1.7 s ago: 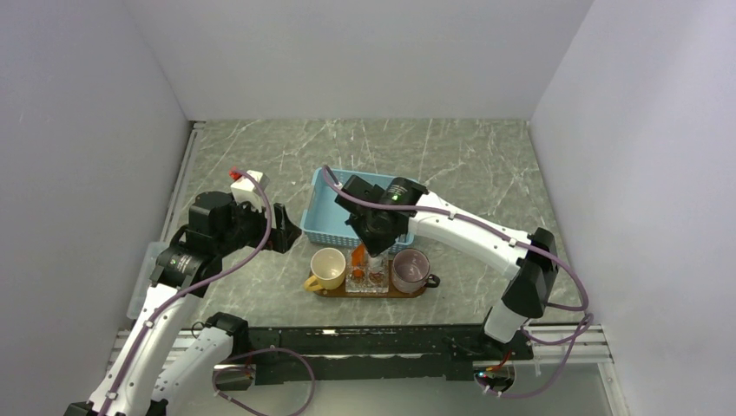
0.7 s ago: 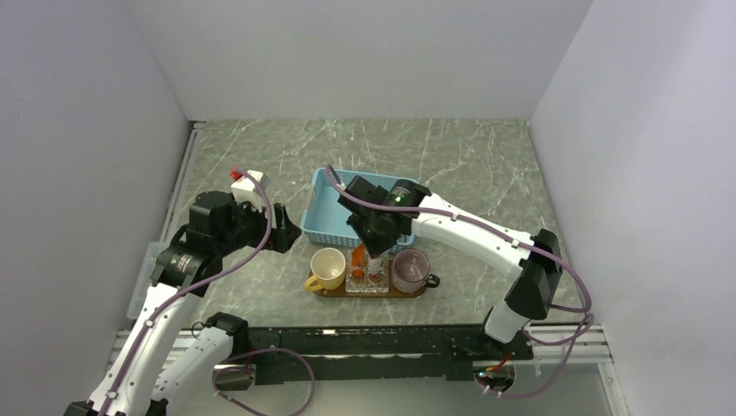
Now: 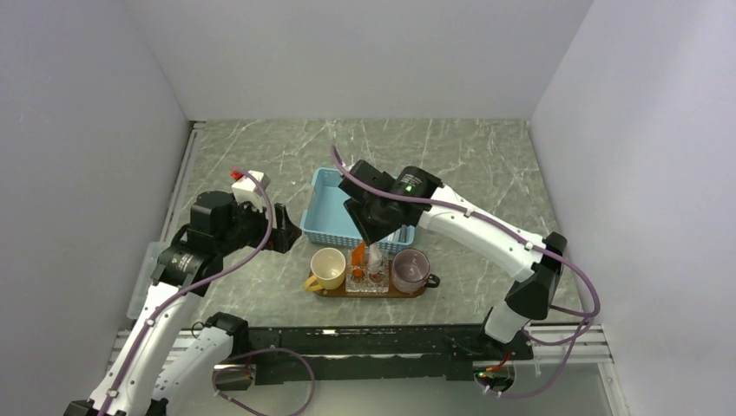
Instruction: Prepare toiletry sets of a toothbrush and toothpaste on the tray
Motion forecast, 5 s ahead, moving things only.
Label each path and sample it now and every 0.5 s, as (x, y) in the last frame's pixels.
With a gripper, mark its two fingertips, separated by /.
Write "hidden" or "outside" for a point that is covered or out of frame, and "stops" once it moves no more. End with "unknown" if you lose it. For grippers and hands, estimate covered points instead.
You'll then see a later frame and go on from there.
robot's right gripper: (367, 239)/(379, 233) (376, 205)/(389, 200) (384, 200)/(398, 196) (383, 213)/(397, 210) (389, 223)/(404, 221) (387, 224)/(403, 223) (383, 225)/(395, 225) (387, 224)/(388, 223) (386, 224)/(391, 224) (387, 225)/(388, 225) (386, 217)/(386, 216)

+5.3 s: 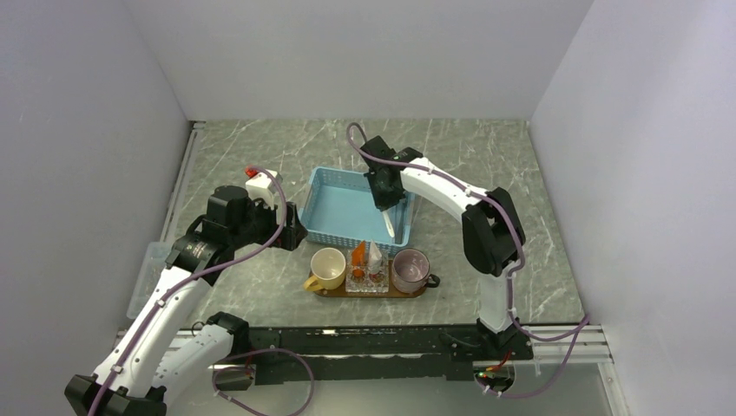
white toothbrush: (386, 217) (378, 216) (371, 216) (362, 218) (345, 225) (327, 232) (315, 238) (315, 245) (314, 258) (313, 265) (313, 265)
robot's left gripper: (276, 223)/(306, 232) (279, 223)/(309, 232) (298, 207)/(322, 219) (314, 209)/(321, 232) (319, 209)/(318, 234) (319, 212)/(316, 233) (319, 223)/(319, 224) (321, 229)/(321, 229) (320, 251)/(320, 251) stops
robot's right gripper: (383, 209)/(384, 209) (381, 190)/(381, 190) (373, 192)/(373, 191) (360, 218)/(360, 218) (341, 228)/(341, 228) (316, 239)/(317, 239) (312, 243)/(312, 243) (317, 253)/(321, 234) (340, 236)/(346, 214) (315, 242)/(321, 222) (313, 238)/(316, 220)

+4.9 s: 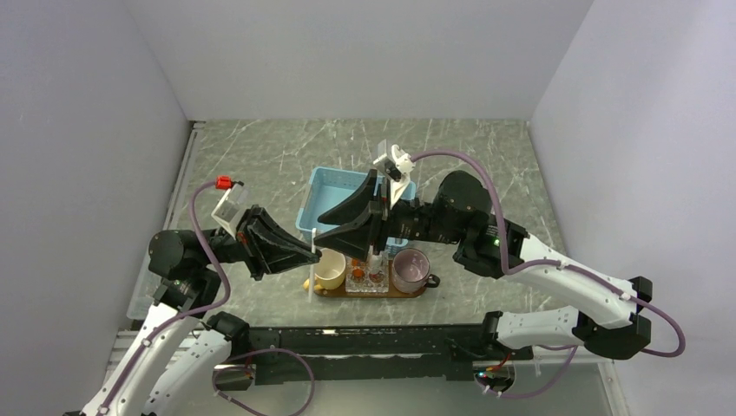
white toothbrush: (313, 265) (313, 265) (314, 265) (333, 261) (361, 257) (364, 261) (354, 267) (351, 268) (357, 269) stops
robot's left gripper: (319, 254)/(319, 254) (319, 254)/(319, 254) (320, 252)/(320, 252) (319, 225)/(319, 259) (303, 218)/(317, 248) (298, 226)/(315, 254) (296, 232)/(314, 259) (288, 231)/(310, 256) stops
robot's right gripper: (314, 238)/(317, 219) (308, 238)/(310, 225) (307, 235)/(308, 232) (333, 231)/(334, 229) (362, 227)/(364, 225) (352, 248)/(353, 246) (342, 252)/(343, 250) (342, 256)/(344, 254) (348, 256)/(350, 254) (353, 254)/(356, 252) (354, 253)/(357, 252)

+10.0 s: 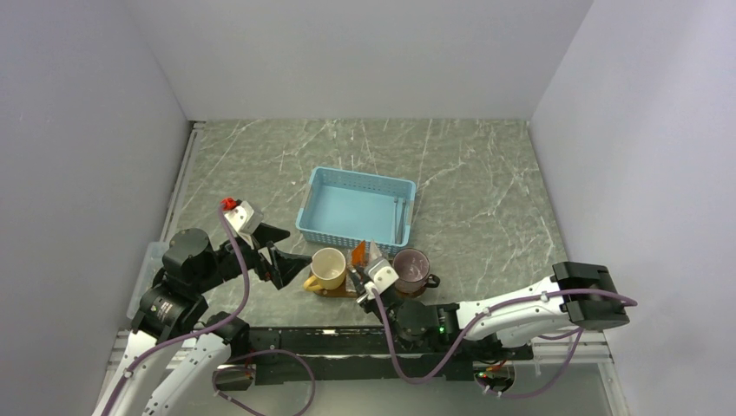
robot's right gripper: (347, 269)/(351, 265) (348, 275)/(352, 272) (350, 275)/(352, 273) (342, 277)/(345, 275) (342, 277)/(344, 275) (340, 279)/(346, 274) (338, 283)/(347, 275) (341, 274)/(354, 265) (360, 213)/(379, 205) (375, 173)/(395, 169) (378, 190)/(396, 188)

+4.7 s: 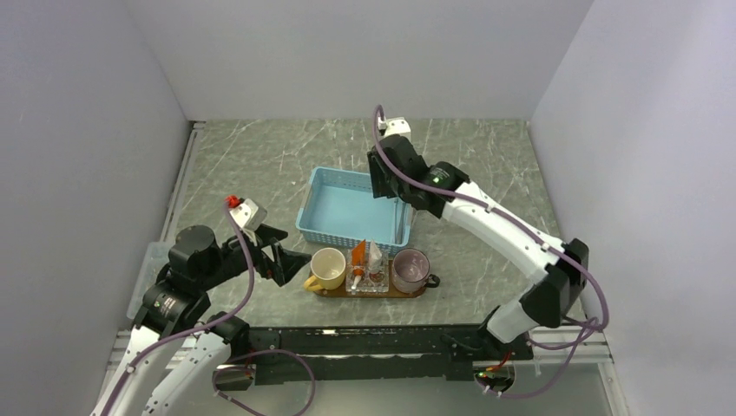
light blue toothbrush: (396, 219) (396, 219) (396, 219) (396, 219) (395, 220) (391, 220) (387, 221) (387, 217) (386, 206) (382, 195) (376, 191)
robot's left gripper: (287, 233)/(310, 255) (287, 233)/(311, 254) (289, 233)/(312, 254) (289, 233)/(313, 253) (289, 233)/(312, 253) (289, 233)/(312, 253) (288, 233)/(312, 252) (288, 232)/(312, 252) (291, 233)/(315, 251) (299, 215)/(321, 234) (321, 205)/(332, 230)
robot's right gripper: (377, 183)/(396, 179) (378, 197)/(394, 196) (384, 208)/(397, 207) (384, 210)/(396, 209) (382, 212)/(392, 211) (382, 212)/(385, 212) (384, 212)/(384, 212) (385, 209)/(385, 209) (380, 187)/(380, 187) (383, 154)/(383, 154) (370, 177)/(370, 176)

